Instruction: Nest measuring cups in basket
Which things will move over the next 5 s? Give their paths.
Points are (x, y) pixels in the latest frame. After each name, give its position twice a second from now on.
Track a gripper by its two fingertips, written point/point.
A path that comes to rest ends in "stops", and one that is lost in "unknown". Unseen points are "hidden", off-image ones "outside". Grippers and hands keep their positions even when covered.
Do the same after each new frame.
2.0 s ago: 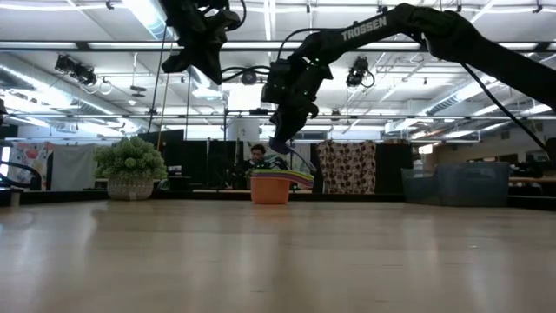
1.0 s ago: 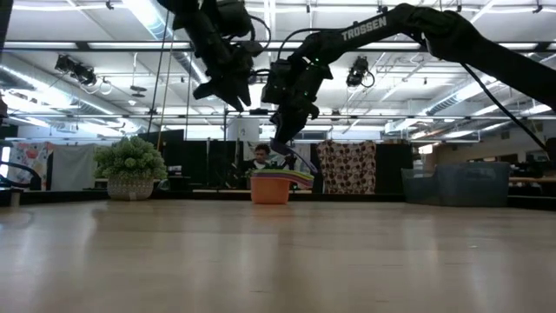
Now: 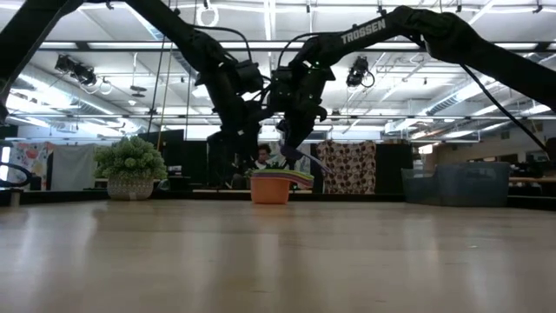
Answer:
small dark purple measuring cup: (295, 155) (299, 158) (307, 156) (315, 153) (323, 149) (324, 139) (321, 139) (312, 140) (307, 138) (324, 125) (349, 100)
orange measuring cup: (272, 190) (272, 190) (272, 190) (272, 190) (273, 190) (279, 190) (288, 190) (293, 190) stops
magenta measuring cup: (274, 182) (274, 182) (274, 182) (274, 182) (275, 182) (281, 182) (290, 182) (295, 182) stops
green measuring cup: (275, 177) (275, 177) (275, 177) (275, 177) (276, 177) (281, 177) (291, 176) (295, 176) stops
robot's left gripper: (245, 166)/(252, 164) (244, 175)/(250, 173) (245, 177)/(250, 176) (246, 177)/(249, 176) (250, 177)/(250, 177) (257, 187)/(256, 187) (270, 187)/(268, 187) (253, 179)/(253, 177) (246, 167)/(247, 164) (280, 160)/(283, 158) (314, 131)/(319, 126)
robot's right gripper: (286, 151)/(285, 152) (287, 152)/(287, 152) (290, 154)/(289, 154) (300, 155)/(300, 155) (310, 151)/(310, 152) (311, 140)/(311, 140) (314, 140)/(313, 140) (308, 140)/(307, 140) (291, 139)/(290, 139) (310, 120)/(310, 120) (340, 101)/(340, 101)

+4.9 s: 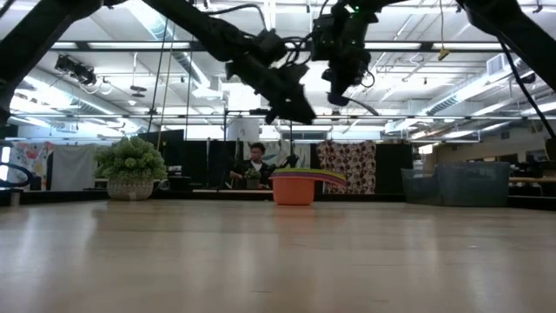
small dark purple measuring cup: (343, 101) (362, 95) (366, 90) (366, 90) (366, 89) (360, 90) (335, 98) (310, 107) (306, 108) (319, 100) (327, 98)
orange measuring cup: (295, 190) (295, 190) (295, 190) (295, 190) (291, 188) (281, 190) (281, 190) (281, 190) (282, 190) (283, 190) (288, 190)
magenta measuring cup: (297, 182) (297, 182) (297, 182) (297, 181) (293, 179) (283, 181) (283, 181) (283, 181) (284, 181) (285, 181) (290, 181)
green measuring cup: (298, 176) (298, 176) (298, 176) (298, 175) (295, 173) (284, 175) (284, 175) (284, 175) (285, 175) (286, 175) (291, 174)
robot's left gripper: (309, 127)/(313, 123) (333, 143)/(340, 139) (306, 164)/(310, 163) (317, 161)/(320, 159) (313, 174)/(316, 174) (306, 160)/(309, 159) (258, 138)/(263, 136) (232, 140)/(238, 138) (246, 153)/(252, 151) (266, 177)/(270, 176) (273, 187)/(276, 186)
robot's right gripper: (333, 101)/(332, 102) (355, 93)/(355, 93) (356, 88)/(355, 88) (355, 88)/(355, 88) (355, 88)/(355, 88) (350, 84)/(349, 84) (337, 79)/(336, 80) (300, 99)/(299, 99) (298, 109)/(298, 110) (309, 97)/(309, 98) (317, 100)/(316, 100)

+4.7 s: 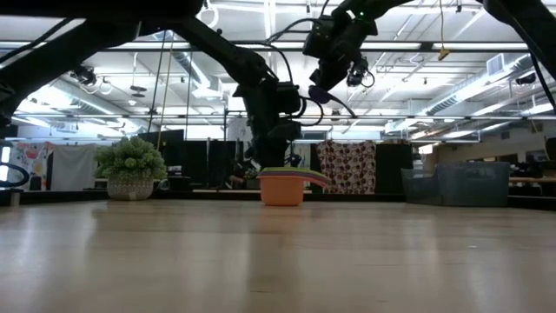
small dark purple measuring cup: (324, 96) (330, 99) (335, 102) (341, 101) (334, 93) (325, 127) (317, 154) (314, 162) (313, 168) stops
orange measuring cup: (284, 190) (291, 190) (298, 190) (308, 191) stops
magenta measuring cup: (286, 181) (292, 180) (299, 180) (308, 180) stops
green measuring cup: (287, 175) (293, 174) (300, 174) (308, 173) stops
robot's left gripper: (276, 182)/(280, 180) (275, 187)/(279, 186) (282, 191)/(286, 190) (294, 189)/(297, 188) (262, 155)/(266, 154) (240, 116)/(244, 114) (238, 108)/(243, 106) stops
robot's right gripper: (313, 97)/(312, 97) (317, 100)/(317, 100) (324, 102)/(323, 103) (328, 102)/(328, 103) (320, 97)/(320, 97) (307, 134)/(306, 134) (305, 158)/(304, 159) (306, 163)/(303, 164) (310, 163)/(306, 165) (310, 156)/(307, 158) (302, 96)/(300, 100)

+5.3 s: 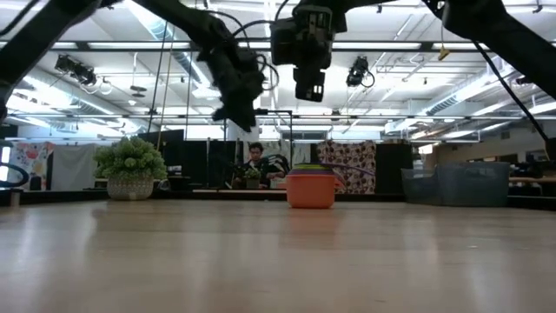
robot's left gripper: (250, 131)/(255, 127) (266, 158)/(269, 153) (282, 157)/(284, 153) (295, 154)/(296, 150) (291, 181)/(292, 177) (289, 185)/(290, 182) (290, 185)/(290, 181) (289, 185)/(290, 181) (274, 188)/(275, 184) (250, 188)/(251, 183) (250, 188)/(251, 183)
robot's right gripper: (302, 84)/(302, 90) (302, 79)/(302, 83) (316, 90)/(316, 91) (343, 151)/(343, 151) (362, 186)/(362, 186) (366, 187)/(366, 187) (353, 172)/(353, 172) (340, 175)/(340, 175) (349, 152)/(349, 152) (319, 115)/(320, 118) (308, 115)/(307, 122)

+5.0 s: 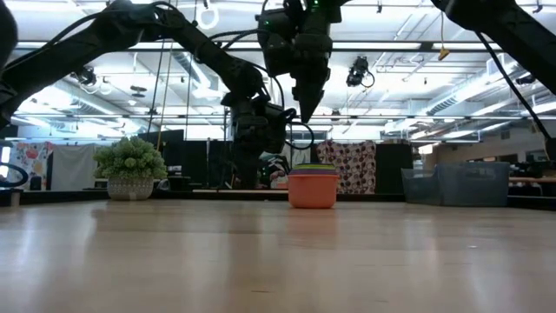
small dark purple measuring cup: (314, 170) (314, 170) (314, 170) (314, 170) (314, 170) (314, 170) (313, 171) (309, 171) (297, 172) stops
orange measuring cup: (313, 191) (313, 191) (313, 191) (313, 191) (313, 191) (313, 191) (312, 191) (308, 191) (296, 191) stops
magenta measuring cup: (314, 180) (314, 180) (314, 180) (314, 180) (314, 180) (314, 180) (313, 180) (309, 181) (297, 181) stops
green measuring cup: (314, 173) (314, 173) (314, 173) (314, 173) (314, 173) (314, 173) (313, 173) (309, 173) (297, 174) stops
robot's left gripper: (250, 188)/(251, 183) (249, 188)/(251, 183) (249, 190)/(250, 186) (251, 176)/(252, 173) (251, 176)/(252, 173) (250, 176)/(251, 173) (250, 176)/(251, 173) (250, 176)/(251, 173) (249, 176)/(250, 172) (257, 173)/(258, 168) (263, 183)/(264, 178)
robot's right gripper: (308, 115)/(307, 122) (312, 114)/(310, 122) (323, 114)/(320, 122) (317, 130)/(312, 137) (317, 142)/(311, 150) (316, 142)/(309, 150) (334, 166)/(326, 174) (320, 176)/(312, 181) (308, 178)/(301, 182) stops

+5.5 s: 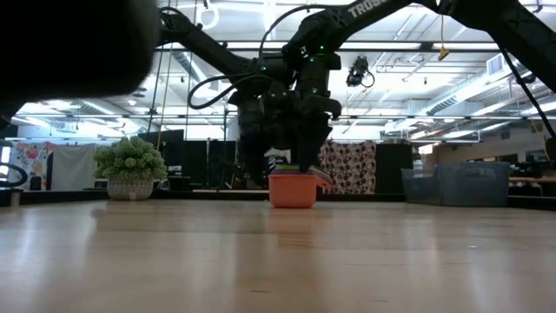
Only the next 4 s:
small dark purple measuring cup: (295, 172) (295, 172) (295, 172) (295, 172) hidden hidden hidden (288, 171) (280, 172)
orange measuring cup: (294, 191) (294, 191) (294, 191) (293, 191) (292, 191) (292, 191) (290, 191) (287, 191) (278, 190)
magenta measuring cup: (295, 181) (295, 181) (295, 181) (294, 181) (293, 181) (293, 181) hidden (288, 180) (279, 180)
green measuring cup: (295, 174) (295, 174) (295, 174) (295, 174) hidden hidden hidden (288, 173) (280, 174)
robot's left gripper: (258, 185)/(258, 180) (270, 180)/(268, 177) (272, 183)/(271, 178) (271, 182)/(270, 178) (270, 184)/(268, 179) (269, 183)/(268, 179) (267, 184)/(266, 180) (263, 186)/(263, 184) (247, 174)/(246, 173)
robot's right gripper: (309, 177)/(302, 182) (309, 178)/(301, 182) (311, 178)/(302, 182) (309, 179)/(301, 182) (304, 183)/(300, 185) (304, 183)/(300, 185) (300, 185)/(295, 188) (298, 185)/(292, 187) (288, 184)/(283, 187)

